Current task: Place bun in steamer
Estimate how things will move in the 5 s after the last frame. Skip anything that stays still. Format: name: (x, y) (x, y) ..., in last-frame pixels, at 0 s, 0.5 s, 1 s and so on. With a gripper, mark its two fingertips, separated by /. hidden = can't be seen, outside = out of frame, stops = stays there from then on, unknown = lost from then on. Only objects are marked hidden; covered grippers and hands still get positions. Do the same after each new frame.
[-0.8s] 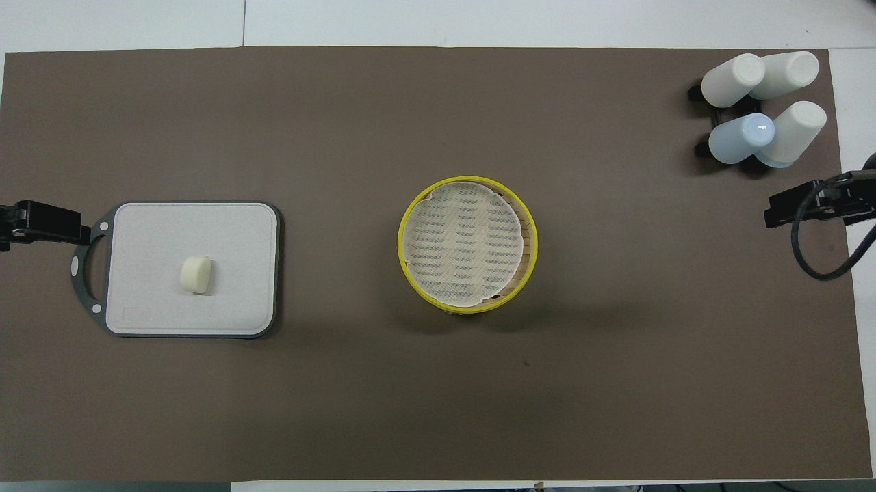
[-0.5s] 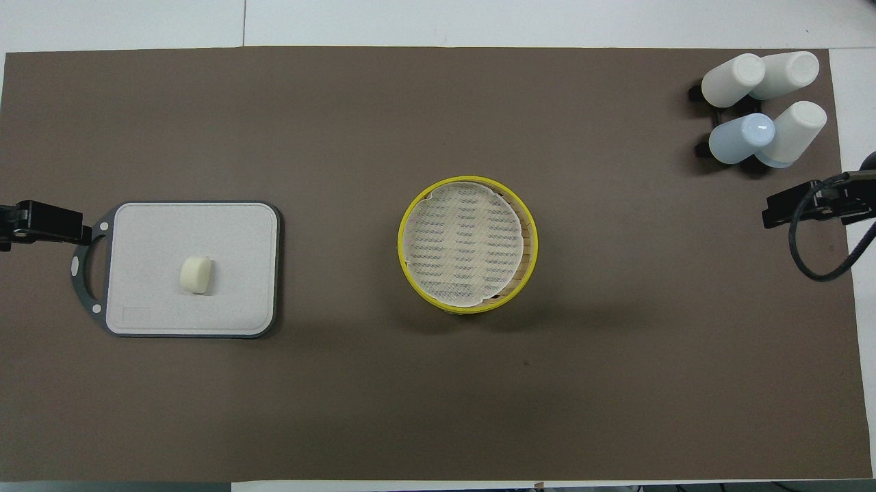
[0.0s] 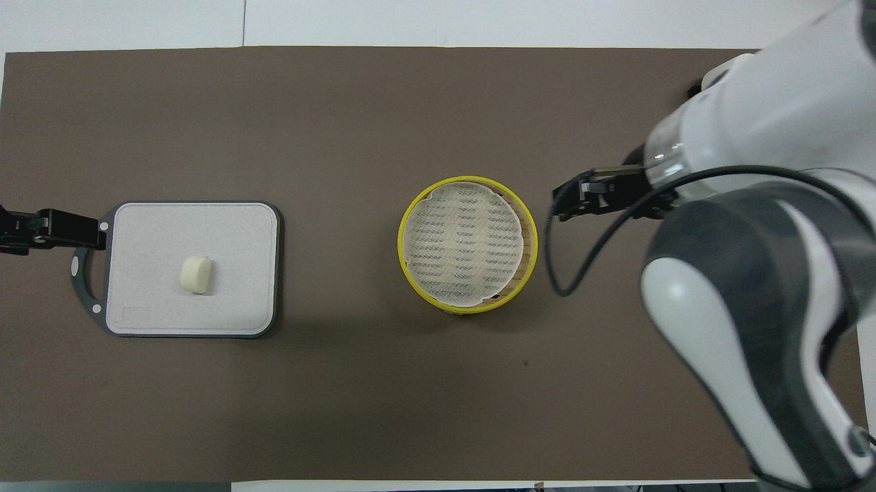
small white bun: (196, 275) (196, 275) (196, 275) (197, 273) (195, 257) (218, 234) hidden hidden hidden (465, 257) hidden
yellow-rimmed woven steamer lid: (468, 245) (468, 245) (468, 245) (468, 245) hidden hidden (717, 220) (717, 220) (710, 221) (641, 232) (546, 242)
robot's left gripper: (98, 240)/(25, 246) (179, 273)/(123, 271) (217, 278)/(168, 272) (211, 276)/(186, 272) (190, 267)/(182, 266) (255, 219)/(243, 222) (434, 234)/(424, 238) (470, 256)/(458, 260) (481, 249)/(443, 261) (389, 223)/(336, 241) (208, 219)/(142, 229)
robot's right gripper: (626, 211)/(559, 213) (441, 244)/(383, 252) (437, 235)/(385, 242) (417, 244)/(384, 246) (417, 241)/(413, 241) (605, 221)/(599, 222) (655, 243)/(650, 245) (655, 245)/(649, 247) (652, 245)/(647, 247) (629, 235)/(624, 237) (428, 270)/(422, 271)

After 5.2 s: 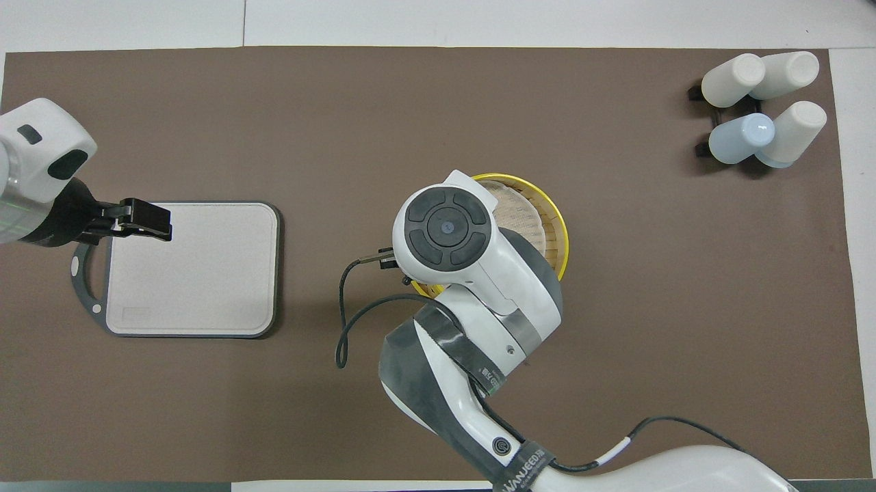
yellow-rimmed woven steamer lid: (495, 246) (472, 247) stops
robot's left gripper: (166, 231)/(97, 235) (142, 248)/(71, 251) (132, 245)/(59, 249) (124, 240)/(50, 244) (122, 234)/(49, 239) stops
robot's right gripper: (425, 255)/(421, 256) (404, 255)/(400, 256) (406, 246)/(402, 246) (402, 247)/(397, 248) (402, 245)/(395, 246) (407, 243)/(386, 245) (443, 229)/(411, 231) (636, 242)/(564, 240) (722, 245)/(650, 246) (768, 228)/(698, 233) (811, 219)/(740, 220)

